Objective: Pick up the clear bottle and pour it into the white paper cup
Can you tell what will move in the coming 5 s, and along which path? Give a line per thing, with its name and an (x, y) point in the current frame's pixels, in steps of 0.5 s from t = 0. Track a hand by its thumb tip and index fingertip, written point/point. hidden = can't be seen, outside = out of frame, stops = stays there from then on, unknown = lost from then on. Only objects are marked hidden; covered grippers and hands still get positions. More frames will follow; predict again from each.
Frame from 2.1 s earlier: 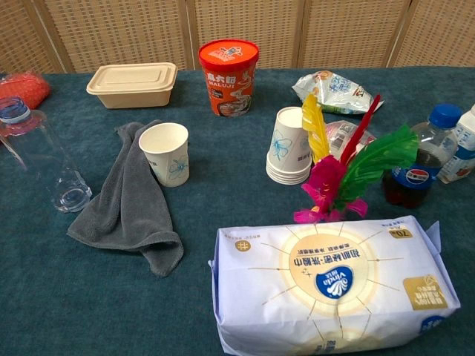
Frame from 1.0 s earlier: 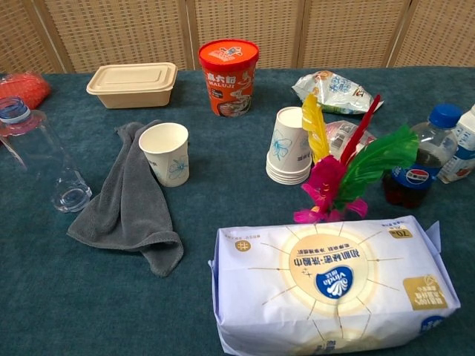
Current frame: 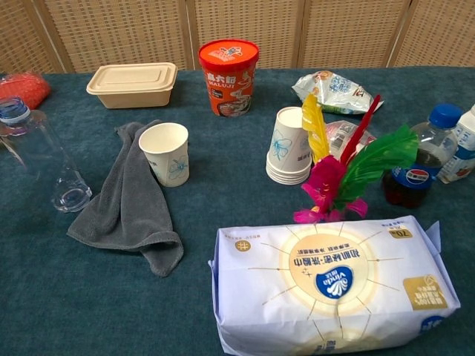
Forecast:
clear plastic bottle: (45, 158) (45, 158) (46, 158) (45, 158) (39, 155) (20, 125) (13, 94) (36, 74) (58, 72) (75, 73) (89, 78)
five-fingered robot hand: outside outside (22, 145)/(56, 117) (32, 156)/(62, 124) (32, 164)/(57, 132) (24, 149)/(49, 117) outside (27, 85)/(59, 50) (49, 80)/(82, 46) (67, 82)/(103, 51) (83, 88)/(122, 62)

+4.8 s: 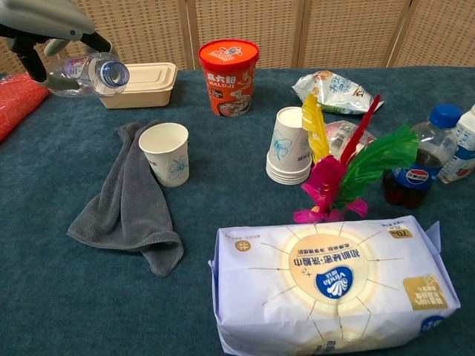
clear plastic bottle: (85, 76) (95, 82) (104, 83) (111, 84) (121, 84) (129, 85) (130, 87) (126, 87) (113, 79) (91, 65) (62, 68)
five-fingered robot hand: (79, 85)/(117, 57) (89, 91)/(130, 69) (96, 91)/(139, 76) (100, 89)/(142, 81) (109, 86)/(151, 82) (116, 85)/(158, 83) (116, 88)/(158, 84) (113, 92)/(153, 80) (105, 88)/(137, 62) (90, 72)/(103, 34) (57, 69)/(74, 46)

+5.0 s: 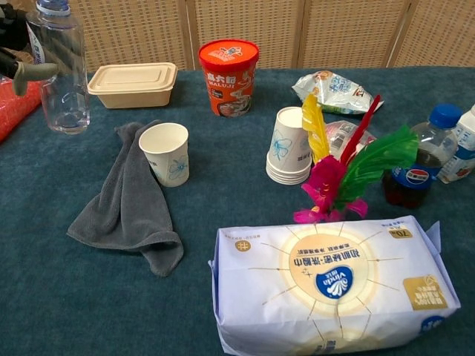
clear plastic bottle: (62, 68) (51, 82) (58, 100) (72, 111) (87, 116) (81, 122) (79, 122) (76, 121) (77, 119) (75, 115) (79, 113)
five-fingered robot hand: (57, 69)/(74, 46) (43, 75)/(62, 60) (53, 99)/(70, 81) (70, 113)/(85, 94) (85, 118)/(97, 99) (79, 123)/(91, 102) (76, 122)/(87, 102) (75, 116)/(89, 101) (76, 116)/(85, 95) (75, 113)/(82, 91) (78, 112)/(83, 88)

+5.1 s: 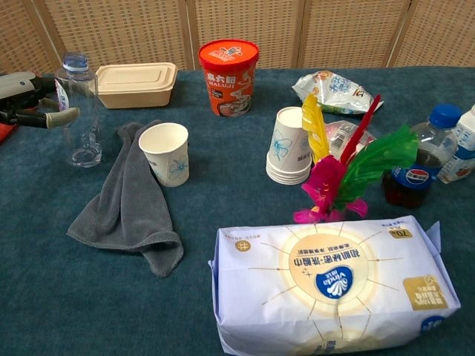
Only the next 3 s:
clear plastic bottle: (79, 113) (84, 116) (75, 119) (70, 122) stops
five-fingered robot hand: (79, 112)/(83, 87) (83, 115)/(83, 88) (70, 106)/(67, 81) (44, 101)/(50, 76) (17, 94)/(38, 70) outside outside

